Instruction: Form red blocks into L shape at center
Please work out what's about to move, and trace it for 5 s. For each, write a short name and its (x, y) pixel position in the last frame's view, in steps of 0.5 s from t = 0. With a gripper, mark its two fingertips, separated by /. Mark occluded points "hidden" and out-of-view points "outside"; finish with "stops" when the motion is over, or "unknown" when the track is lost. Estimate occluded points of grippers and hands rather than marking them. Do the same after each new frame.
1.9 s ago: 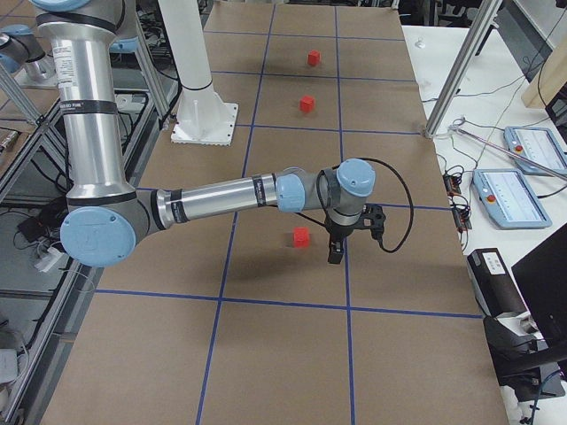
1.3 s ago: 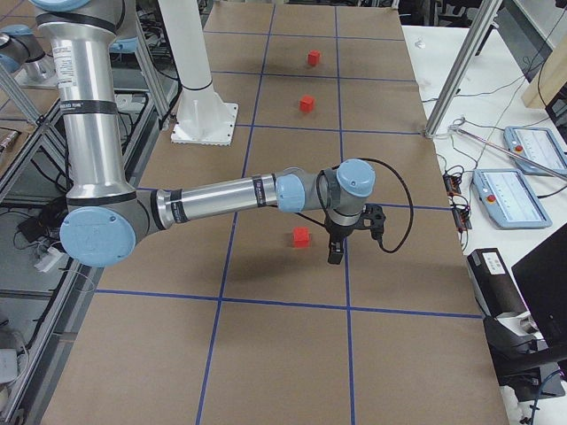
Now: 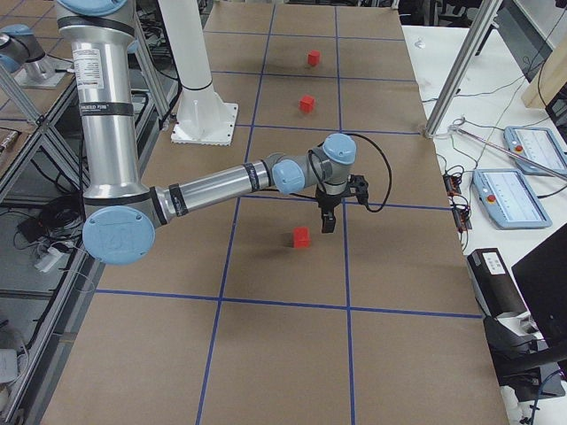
red cube: (301, 237) (301, 237) (301, 237) (301, 237) (301, 237) (301, 237) (306, 223) (311, 190) (309, 161) (306, 131) (303, 120)
robot's right gripper: (321, 208)/(324, 231) (310, 211)/(316, 233) (304, 215)/(311, 237) (302, 223)/(308, 244) (299, 224)/(305, 245) (298, 230)/(303, 249) (303, 221)/(307, 234) (319, 170)/(321, 181) (312, 125)/(312, 135) (308, 114)/(307, 122) (303, 116)/(302, 124)

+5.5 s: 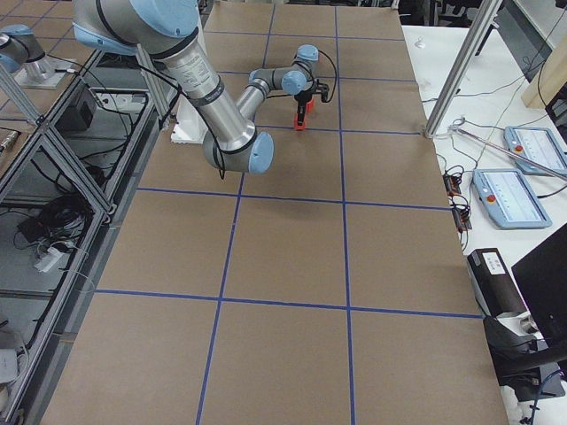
robot's left gripper: outside/(316, 5) outside/(317, 5) outside/(317, 5) outside/(317, 5) outside/(318, 5) (320, 17)/(318, 21) (321, 44)/(317, 47) (314, 72)/(307, 77) (313, 85)/(303, 92) (314, 93)/(305, 101) (314, 93)/(306, 102)
robot's right gripper: (301, 117)/(300, 125) (300, 119)/(299, 127) (300, 120)/(299, 128) (300, 120)/(300, 128) (301, 114)/(301, 126) (314, 112)/(312, 127) (320, 138)/(320, 156) (324, 164)/(326, 184) (327, 185)/(331, 204) (328, 195)/(333, 215) (328, 197)/(333, 217)

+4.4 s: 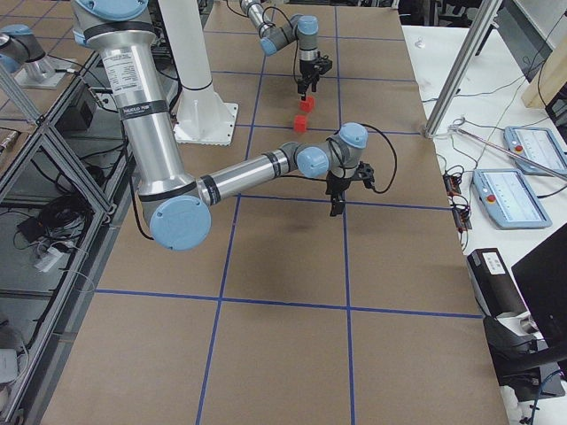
red cube: (307, 104) (307, 104) (307, 104) (307, 104) (307, 104) (309, 105) (315, 109) (322, 112) (320, 116) (318, 119) (316, 121)
robot's left gripper: (314, 92)/(304, 100) (315, 93)/(306, 101) (312, 97)/(305, 106) (312, 98)/(305, 107) (312, 100)/(306, 107) (313, 99)/(309, 105) (318, 102)/(316, 108) (326, 109)/(324, 115) (324, 115)/(324, 122) (321, 116)/(321, 123) (319, 116)/(319, 124)

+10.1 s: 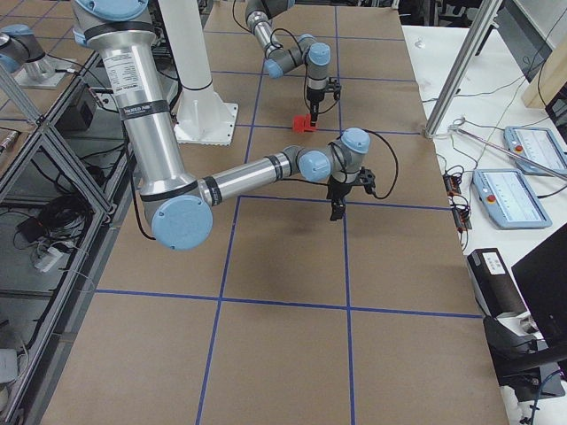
robot's left gripper: (313, 118)/(313, 126) (313, 118)/(312, 125) (311, 118)/(311, 125) (310, 118)/(310, 125) (310, 118)/(309, 126) (309, 119)/(309, 126) (308, 119)/(307, 127) (308, 115)/(307, 127) (311, 105)/(310, 116) (306, 81)/(304, 91) (310, 60)/(305, 69)

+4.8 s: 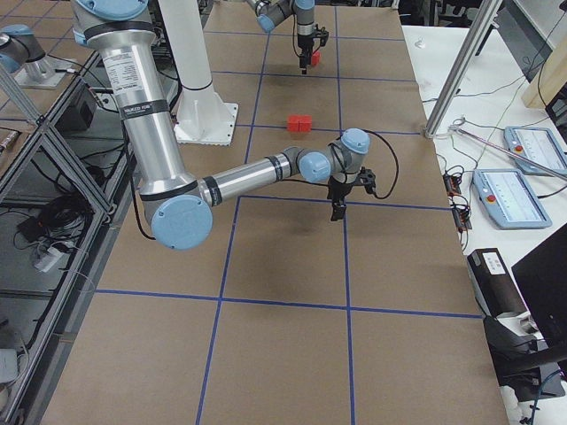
robot's left gripper: (309, 66)/(304, 75) (313, 47)/(307, 56) (316, 42)/(309, 51) (319, 47)/(313, 56) (321, 50)/(315, 59) (321, 51)/(316, 60) (320, 54)/(316, 60) (320, 53)/(316, 61) (317, 54)/(314, 61) stops

